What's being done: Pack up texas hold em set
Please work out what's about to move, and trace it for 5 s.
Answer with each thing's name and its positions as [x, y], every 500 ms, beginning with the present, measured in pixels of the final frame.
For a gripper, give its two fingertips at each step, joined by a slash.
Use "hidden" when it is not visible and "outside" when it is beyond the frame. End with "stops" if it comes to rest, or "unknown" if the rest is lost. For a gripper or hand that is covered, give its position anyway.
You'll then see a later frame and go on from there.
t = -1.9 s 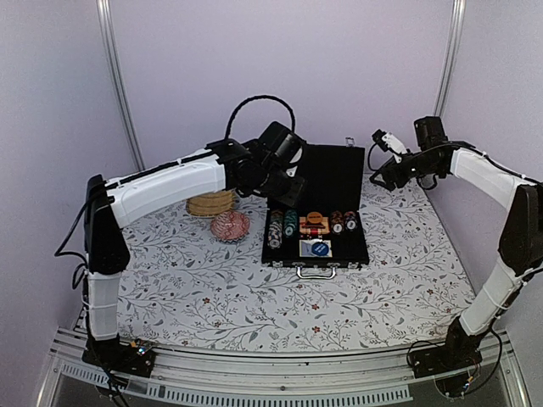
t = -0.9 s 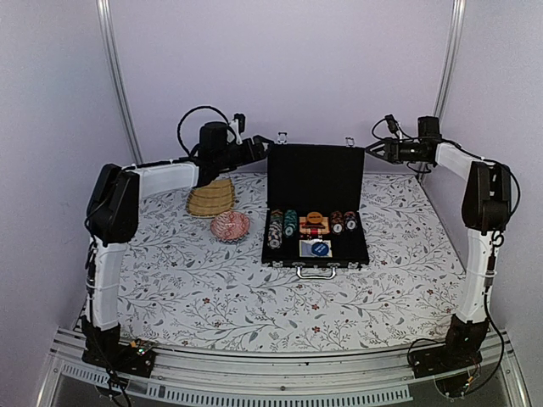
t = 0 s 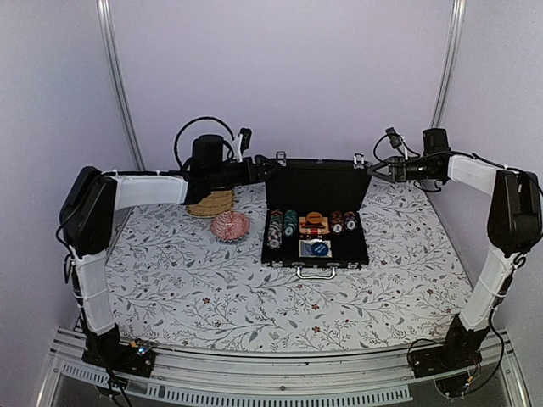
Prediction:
black poker case: [316, 214] [316, 237] stops
robot's left gripper: [266, 170]/[281, 167] [246, 225]/[265, 228] [276, 209]/[295, 212] [308, 239]/[313, 240] [312, 243]/[312, 244] stops
robot's right gripper: [367, 172]/[370, 172] [384, 231]/[392, 220] [378, 239]/[387, 227] [362, 251]/[365, 244] [352, 258]/[354, 252] [357, 268]/[358, 262] [357, 279]/[358, 275] [357, 278]/[360, 270] [362, 270]/[369, 241] [359, 265]/[366, 232] [356, 270]/[360, 239]

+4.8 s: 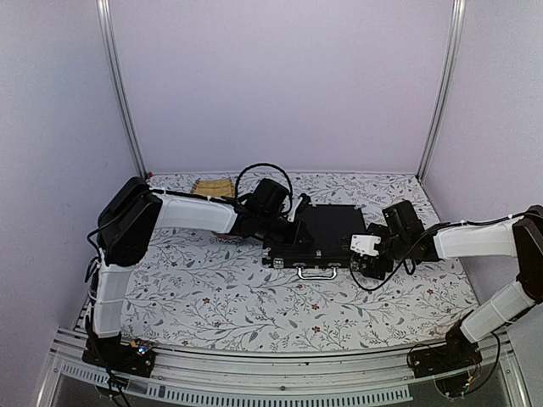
robot's left gripper: [312, 243]/[312, 243] [311, 242]/[312, 242] [306, 240]/[310, 240] [285, 229]/[286, 229] [281, 256]/[281, 256] [275, 277]/[275, 277] [277, 272]/[277, 272] [268, 266]/[268, 266] [265, 231]/[281, 251] [267, 240]/[275, 271] [269, 238]/[274, 261]
robot's right gripper: [358, 271]/[363, 238] [354, 267]/[358, 240] [354, 269]/[358, 238] [331, 227]/[336, 209] [328, 235]/[329, 232] [329, 241]/[330, 238] stops

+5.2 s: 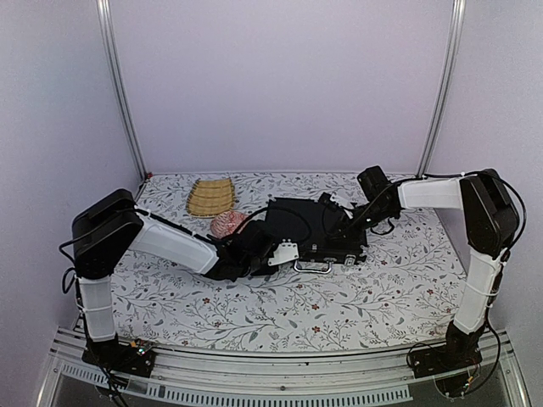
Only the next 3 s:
robot's left gripper: [270, 239]/[274, 258] [266, 237]/[271, 263] [266, 237]/[269, 262] [268, 235]/[270, 253] [261, 227]/[267, 251] [230, 182]/[257, 209] [217, 179]/[250, 193]
robot's right gripper: [326, 242]/[328, 239] [326, 242]/[327, 239] [325, 243]/[326, 240] [325, 242]/[326, 239] [327, 240]/[329, 236] [367, 187]/[384, 168] [377, 175]/[402, 163]

